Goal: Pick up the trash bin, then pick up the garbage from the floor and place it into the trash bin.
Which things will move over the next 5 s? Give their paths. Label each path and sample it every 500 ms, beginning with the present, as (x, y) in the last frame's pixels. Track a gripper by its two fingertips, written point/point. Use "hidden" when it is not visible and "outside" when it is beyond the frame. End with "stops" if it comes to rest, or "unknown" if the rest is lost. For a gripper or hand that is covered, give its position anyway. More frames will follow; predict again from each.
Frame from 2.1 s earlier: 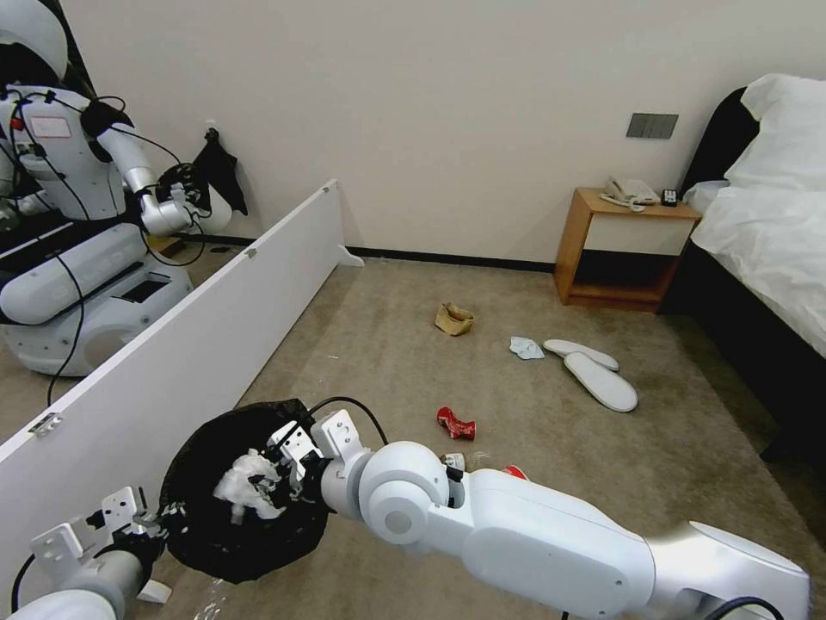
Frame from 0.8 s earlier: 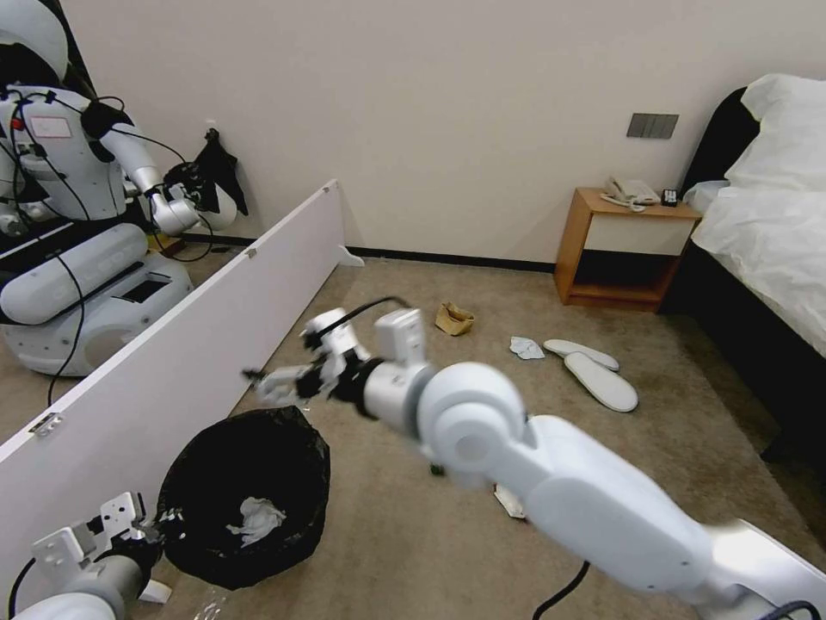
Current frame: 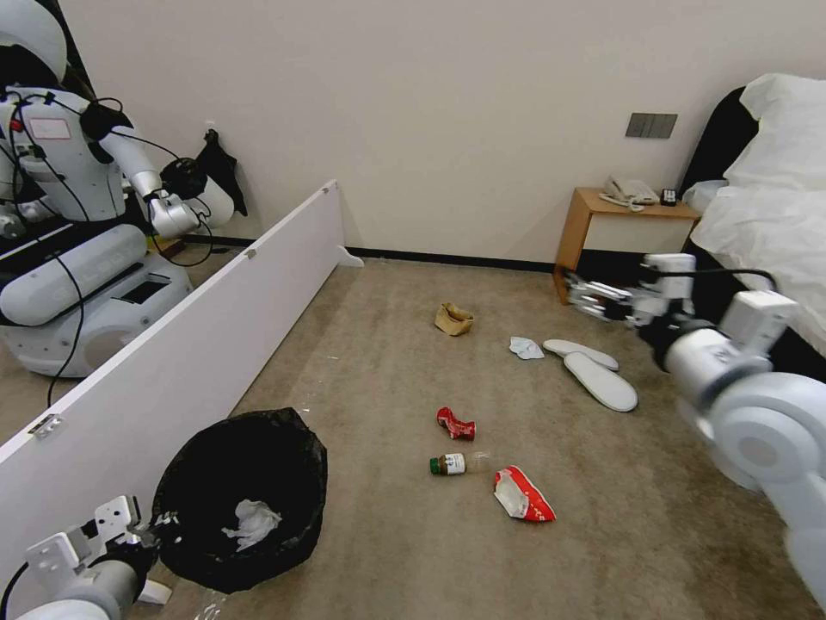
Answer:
black-lined trash bin: (240, 500) (246, 499) (254, 499) (258, 498) (257, 497) (258, 498) (258, 501) (257, 503) (251, 504) (240, 506) (222, 507)
crumpled white tissue: (253, 523) (261, 523) (266, 522) (270, 521) (270, 521) (270, 522) (270, 524) (268, 528) (262, 529) (251, 530) (234, 531)
red and white paper bag: (523, 495) (523, 495) (523, 495) (523, 495) (526, 509) (536, 543) (537, 549) (532, 546) (512, 538) (498, 533) (498, 533)
plastic bottle with green cap: (461, 464) (461, 464) (461, 464) (461, 464) (462, 475) (466, 504) (467, 509) (462, 508) (442, 506) (427, 505) (427, 505)
robot's left gripper: (175, 510)/(176, 509) (182, 510)/(184, 510) (189, 509)/(190, 508) (195, 508)/(196, 508) (193, 508)/(195, 507) (195, 509)/(196, 509) (196, 511)/(197, 510) (194, 514)/(195, 513) (192, 516)/(194, 515) (179, 518)/(180, 517) (157, 520)/(158, 519)
robot's right gripper: (623, 268)/(562, 270) (722, 284)/(645, 282) (711, 347)/(626, 346) (712, 371)/(625, 371) (709, 370)/(623, 370) (708, 370)/(623, 369) (703, 371)/(619, 371) (701, 373)/(618, 373) (700, 374)/(617, 374) (681, 374)/(604, 378) (606, 427)/(548, 434)

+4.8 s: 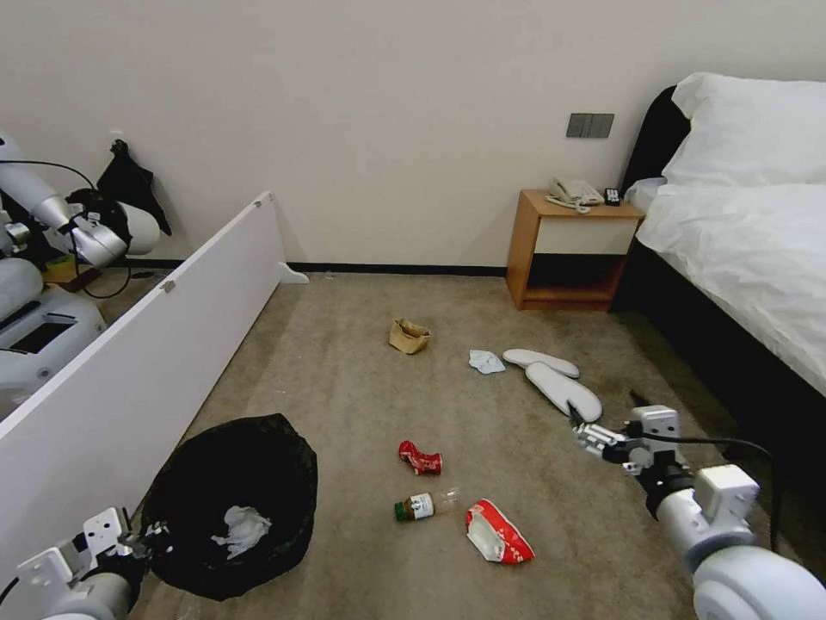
black-lined trash bin: (230, 506) (215, 508) (212, 510) (216, 515) (217, 519) (216, 521) (216, 522) (216, 522) (217, 524) (219, 524) (225, 524)
crumpled white tissue: (241, 531) (229, 531) (227, 534) (230, 538) (231, 542) (230, 544) (229, 545) (228, 546) (230, 547) (234, 548) (237, 548)
robot's left gripper: (165, 519)/(167, 518) (145, 522)/(147, 521) (146, 527)/(147, 526) (150, 531)/(152, 530) (151, 535)/(152, 534) (149, 538)/(151, 537) (150, 538)/(152, 537) (150, 540)/(151, 539) (151, 540)/(153, 539) (154, 541)/(156, 540) (158, 540)/(160, 540)
robot's right gripper: (639, 395)/(573, 402) (573, 465)/(522, 475) (563, 497)/(515, 509) (554, 516)/(509, 526) (546, 525)/(503, 536) (523, 528)/(482, 541) (520, 527)/(481, 540) (500, 528)/(461, 541) (493, 533)/(454, 547) (501, 533)/(469, 544) (495, 534)/(484, 538)

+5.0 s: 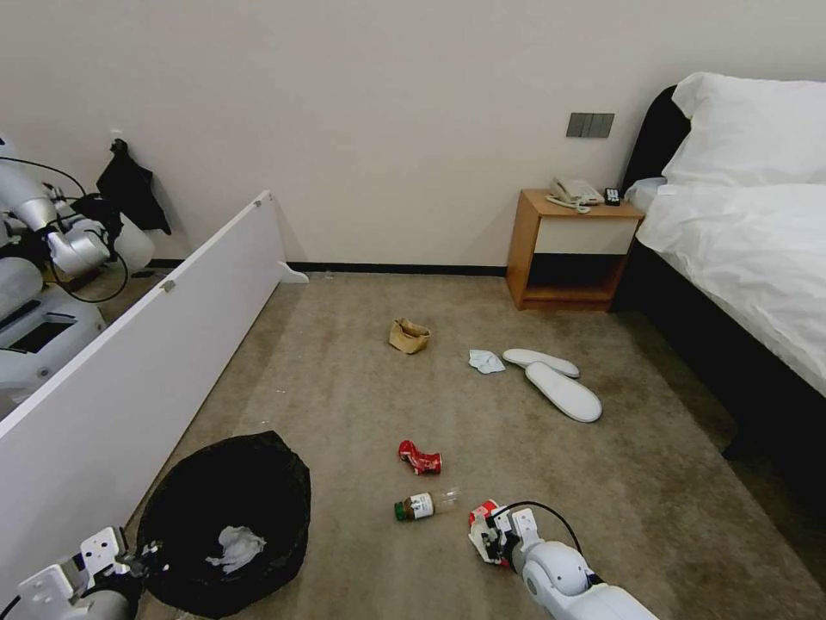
black-lined trash bin: (225, 524) (225, 524) (225, 515) (225, 506) (229, 500) (234, 496) (234, 488) (234, 487) (234, 488) (236, 494) (238, 498)
crumpled white tissue: (237, 548) (237, 548) (239, 538) (241, 529) (246, 522) (251, 516) (252, 510) (252, 510) (252, 511) (253, 515) hidden
red and white paper bag: (497, 535) (497, 540) (495, 480) (493, 420) (391, 401) (264, 392) (203, 433) (221, 461) (231, 482) (254, 522) (260, 513)
robot's left gripper: (158, 540)/(160, 540) (160, 541)/(162, 540) (164, 537)/(165, 536) (159, 523)/(160, 522) (167, 515)/(168, 514) (173, 509)/(174, 508) (172, 501)/(173, 500) (171, 499)/(173, 498) (172, 500)/(173, 499) (174, 504)/(175, 503) (174, 508)/(176, 507)
robot's right gripper: (495, 534)/(484, 538) (490, 541)/(490, 542) (503, 507)/(502, 508) (498, 426)/(498, 426) (395, 344)/(395, 344) (259, 359)/(259, 359) (198, 432)/(198, 433) (217, 462)/(216, 462) (225, 473)/(224, 473) (247, 460)/(218, 477) (265, 424)/(202, 460)

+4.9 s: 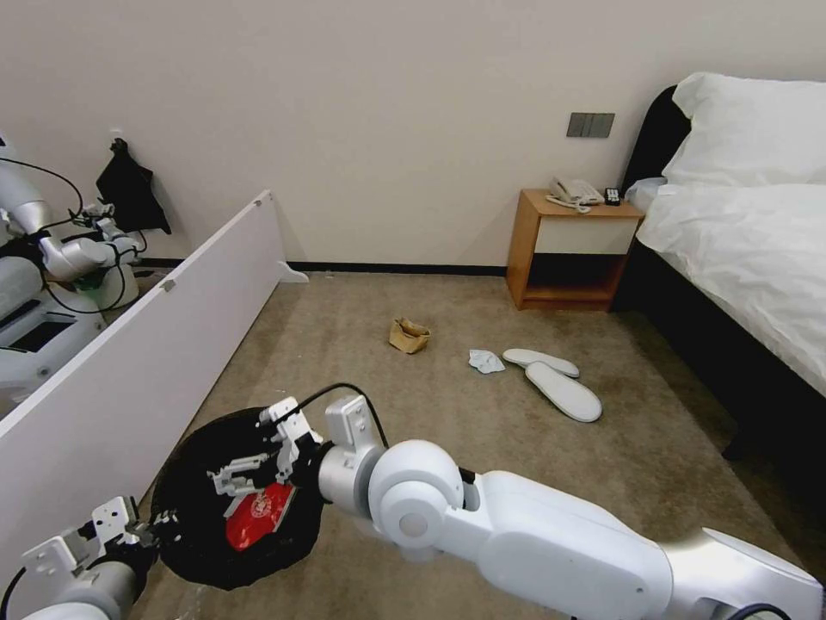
black-lined trash bin: (237, 497) (239, 499) (227, 502) (212, 505) (200, 508) (212, 506) (217, 503) (217, 504) (217, 506) (216, 508) (223, 508)
red and white paper bag: (259, 514) (261, 510) (250, 514) (236, 518) (226, 522) (236, 519) (241, 517) stops
plastic bottle with green cap: hidden (427, 505) (427, 505) (427, 505) (427, 505) (427, 505) (427, 507) (427, 514) (429, 547) (430, 555) (430, 555)
robot's left gripper: (174, 508)/(176, 507) (174, 509)/(175, 508) (160, 514)/(161, 513) (151, 518)/(152, 517) (130, 527)/(132, 526) (146, 519)/(147, 518) (148, 517)/(150, 516) (148, 519)/(150, 518) (149, 521)/(151, 520) stops
robot's right gripper: (263, 437)/(204, 470) (269, 368)/(201, 397) (359, 260)/(297, 266) (594, 227)/(532, 228) (641, 300)/(566, 308) (645, 378)/(567, 388) (649, 385)/(571, 390) (645, 381)/(568, 387) (642, 380)/(566, 387) (634, 377)/(559, 387) (585, 376)/(524, 398)

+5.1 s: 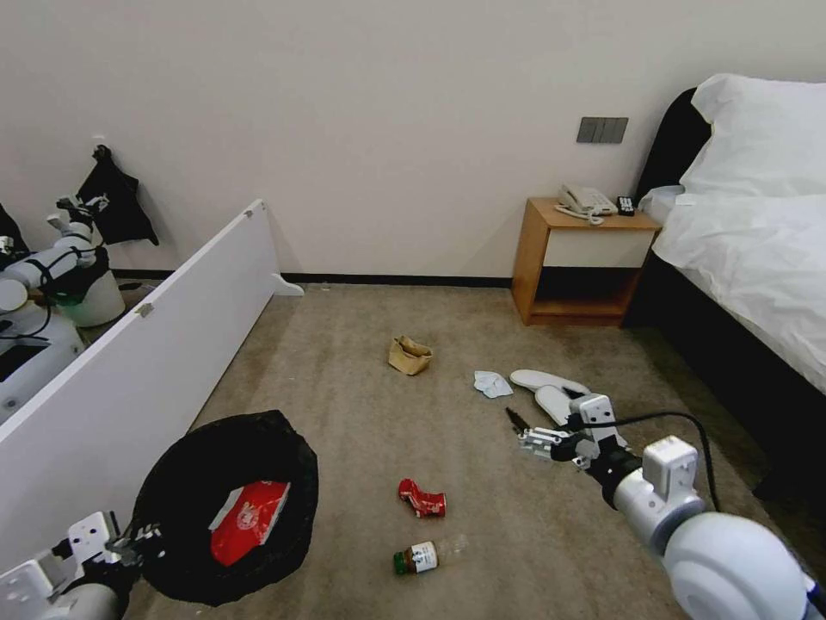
black-lined trash bin: (225, 508) (228, 509) (218, 513) (211, 517) (213, 517) (213, 520) (216, 524) (217, 527) stops
red and white paper bag: (248, 521) (252, 523) (242, 527) (235, 530) (237, 531) (238, 535) (239, 540) stops
robot's left gripper: (154, 521)/(156, 520) (162, 521)/(164, 520) (151, 530)/(153, 530) (141, 534)/(143, 533) (144, 535)/(146, 534) (146, 538)/(148, 537) (149, 542)/(151, 541) (150, 545)/(152, 544) stops
robot's right gripper: (569, 390)/(512, 411) (520, 434)/(473, 462) (451, 471)/(419, 514) (434, 489)/(413, 541) (442, 512)/(423, 565) (451, 520)/(434, 571) (456, 523)/(438, 571) (459, 522)/(442, 568) (459, 522)/(442, 567) (455, 523)/(438, 568) (437, 528)/(424, 563)

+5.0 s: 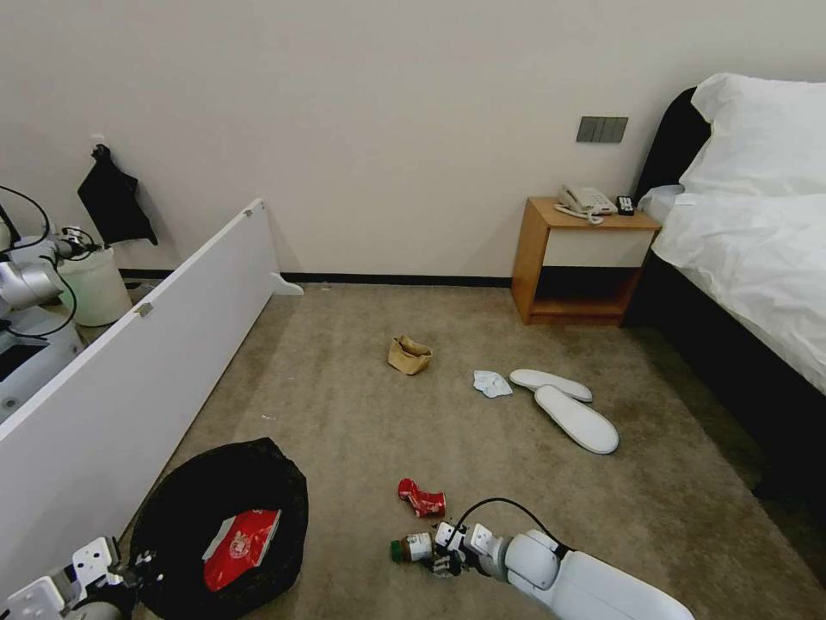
black-lined trash bin: (218, 531) (222, 531) (223, 530) (224, 523) (228, 511) (228, 502) (226, 498) (228, 498) (231, 498) stops
red and white paper bag: (241, 546) (244, 546) (245, 545) (247, 537) (251, 524) (252, 514) stops
plastic bottle with green cap: (427, 546) (421, 541) (418, 521) (412, 438) (347, 343) (219, 340) (161, 398) (172, 433) (192, 456) (209, 472) (221, 491)
robot's left gripper: (152, 550)/(154, 549) (156, 550)/(158, 549) (158, 548)/(160, 546) (159, 539)/(161, 538) (161, 531)/(163, 530) (163, 514)/(164, 514) (159, 511)/(160, 510) (163, 511)/(165, 510) (167, 512)/(168, 511) stops
robot's right gripper: (437, 528)/(424, 563) (431, 542)/(427, 554) (429, 523)/(424, 535) (427, 467)/(420, 478) (406, 377)/(397, 387) (228, 326)/(212, 340) (177, 413)/(161, 430) (196, 441)/(182, 457) (211, 465)/(198, 481) (226, 474)/(214, 489) (247, 457)/(214, 501)

